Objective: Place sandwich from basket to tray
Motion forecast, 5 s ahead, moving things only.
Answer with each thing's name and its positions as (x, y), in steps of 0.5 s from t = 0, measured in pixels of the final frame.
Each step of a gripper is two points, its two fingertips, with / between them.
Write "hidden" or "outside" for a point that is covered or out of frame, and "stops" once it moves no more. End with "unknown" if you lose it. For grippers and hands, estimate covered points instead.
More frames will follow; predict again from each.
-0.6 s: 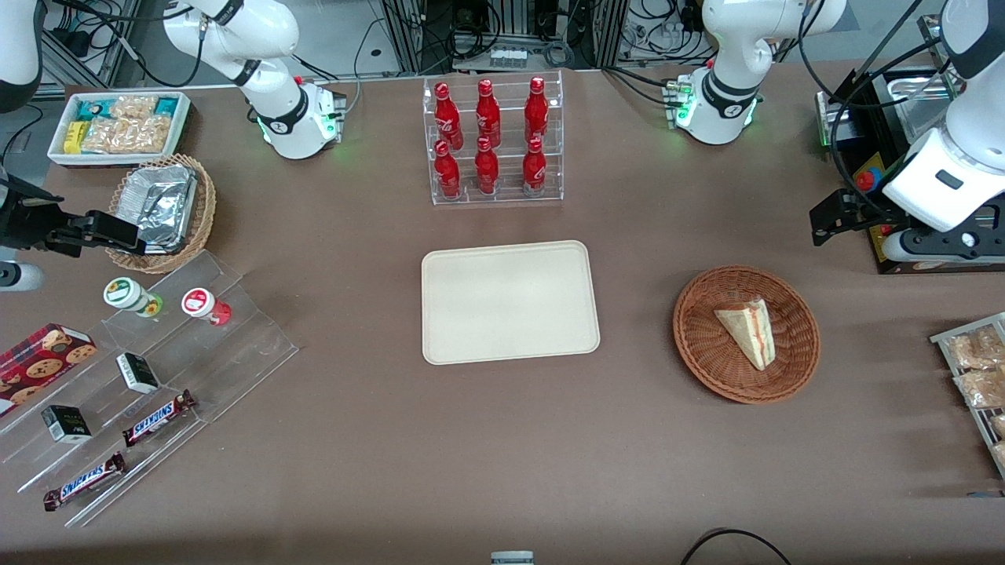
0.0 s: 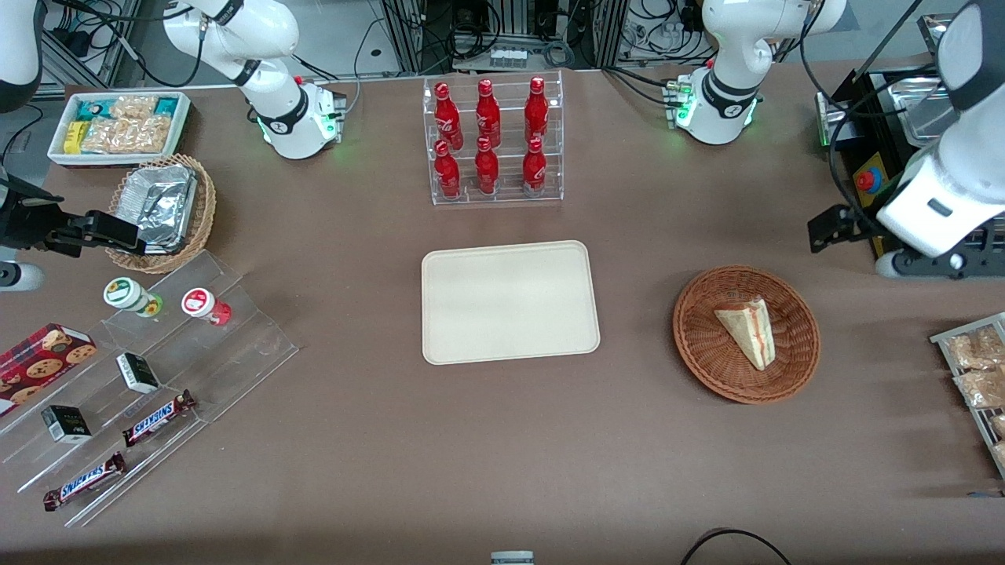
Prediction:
triangular sandwich: (749, 331) (749, 331) (749, 331) (749, 331) (749, 331) (749, 331) (726, 329) (681, 326) (633, 322) (574, 315) (515, 308)
gripper: (816, 246)/(882, 246) (781, 304)/(833, 294) (752, 322)/(794, 307) (738, 322)/(777, 307) (729, 324)/(766, 309) (741, 324)/(762, 315) (751, 317)/(764, 312) (740, 302)/(756, 297) (613, 294)/(629, 290) (532, 293)/(547, 291) (505, 290)/(519, 289)

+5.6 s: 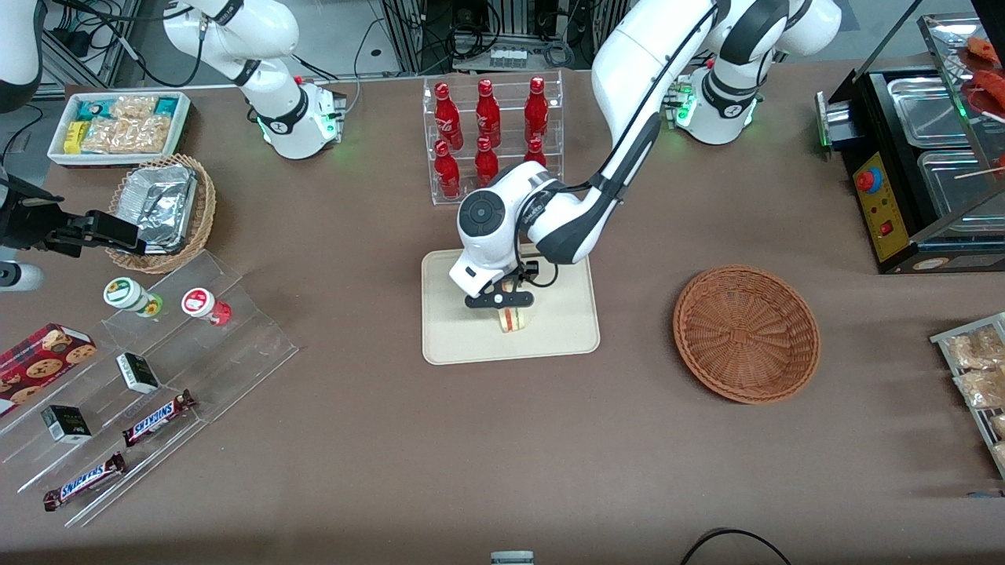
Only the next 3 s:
gripper: (498, 285)/(518, 283) (481, 288)/(525, 285) (570, 269)/(623, 253) (699, 254)/(757, 243) (789, 244)/(851, 241) (802, 243)/(866, 240) (828, 239)/(894, 239)

